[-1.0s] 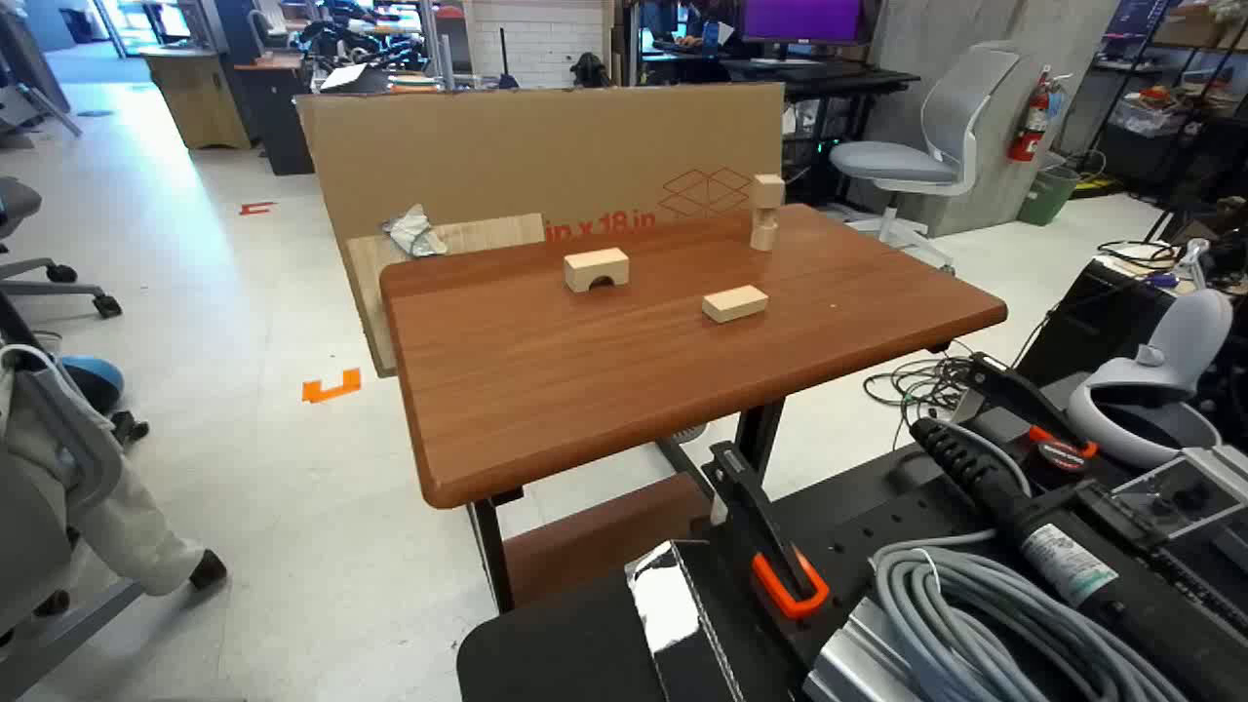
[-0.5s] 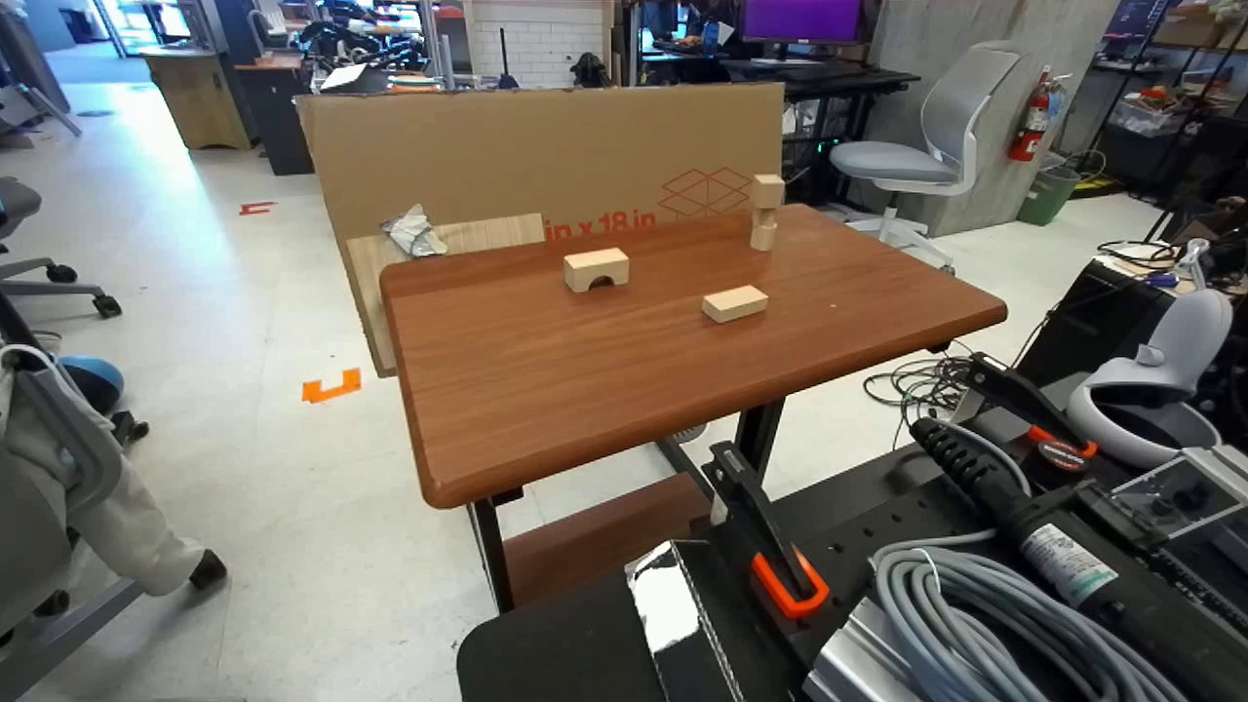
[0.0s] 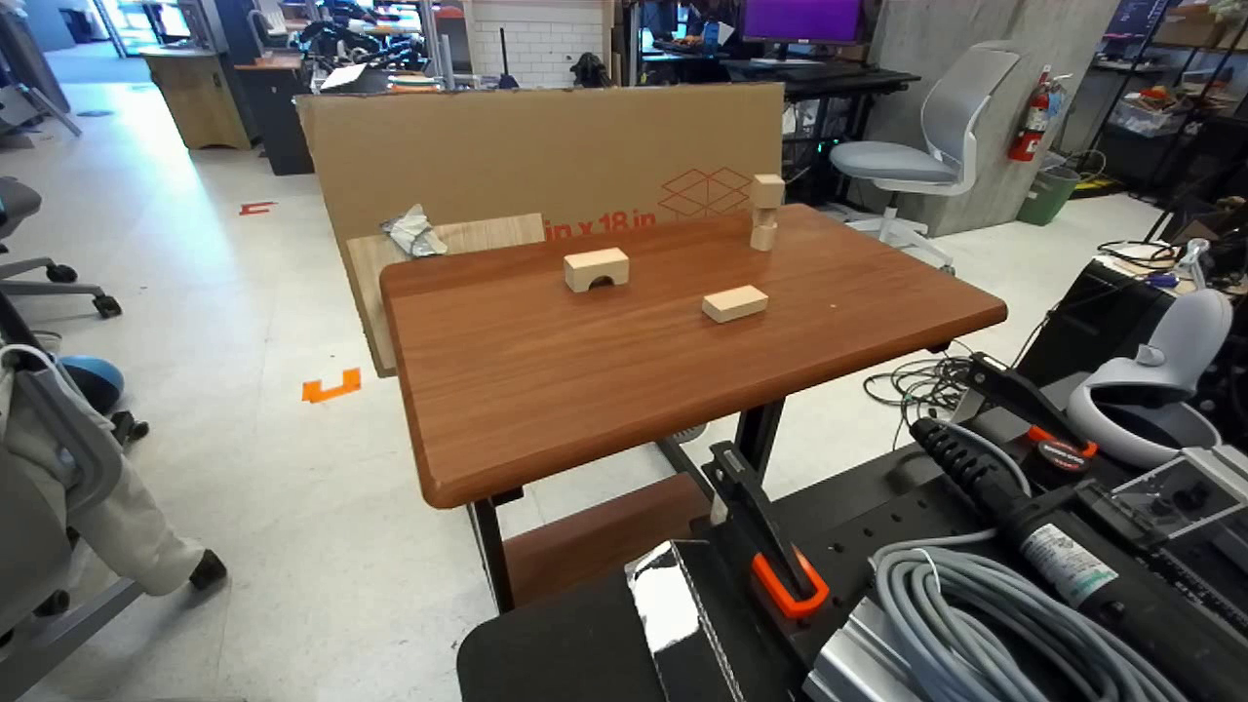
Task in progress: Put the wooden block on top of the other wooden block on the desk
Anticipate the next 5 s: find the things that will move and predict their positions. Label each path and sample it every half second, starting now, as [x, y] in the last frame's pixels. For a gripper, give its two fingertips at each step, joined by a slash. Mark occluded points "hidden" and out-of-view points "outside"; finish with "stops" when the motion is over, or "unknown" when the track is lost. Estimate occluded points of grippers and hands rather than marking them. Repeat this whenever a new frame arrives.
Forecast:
gripper: outside outside outside outside outside [659, 104]/[558, 106] [665, 165]/[576, 176] [651, 225]/[571, 242] [632, 238]/[555, 255] [624, 253]/[550, 270] [612, 265]/[561, 278]

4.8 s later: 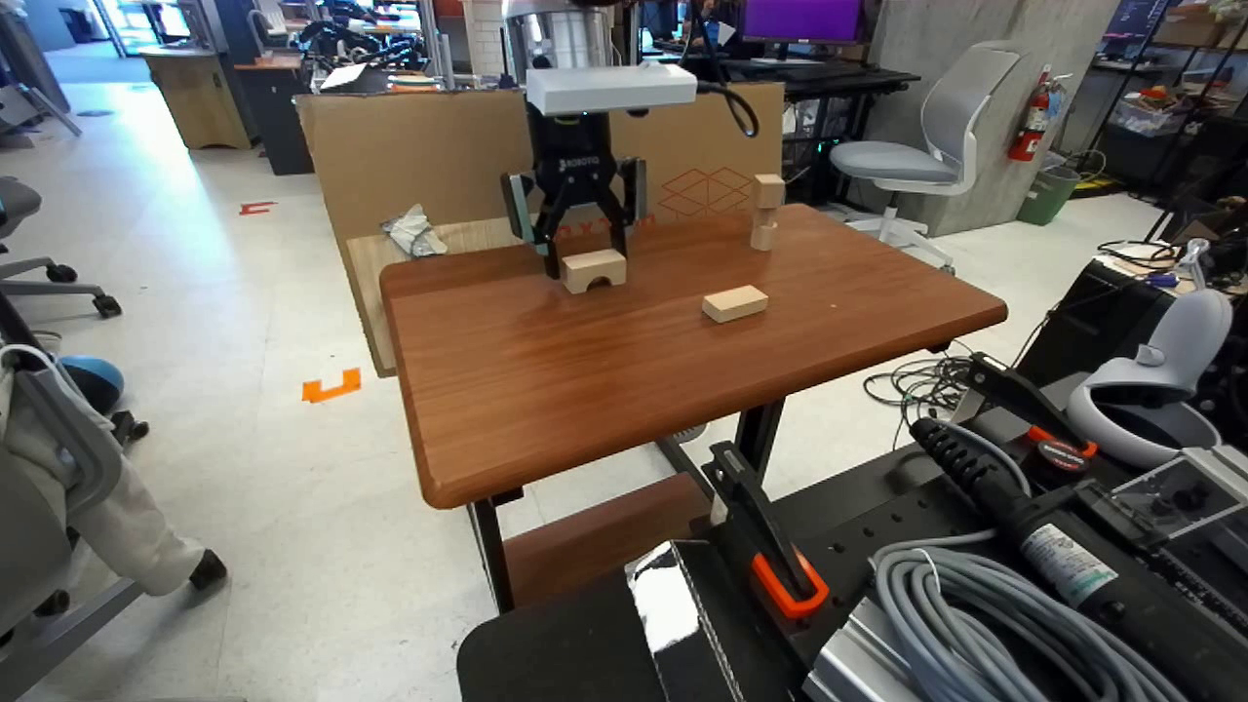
wooden arch block: [593, 269] [580, 231] [596, 176] [678, 204] [728, 241] [738, 265] [741, 271] [744, 274] stops
gripper: [619, 262]/[556, 278] [604, 243]/[551, 254] [619, 174]/[558, 173] [708, 204]/[648, 205] [755, 239]/[701, 251] [762, 263]/[710, 278] [750, 257]/[700, 272] [759, 263]/[714, 283] [758, 271]/[715, 292] [765, 261]/[704, 290] [736, 230]/[660, 243]

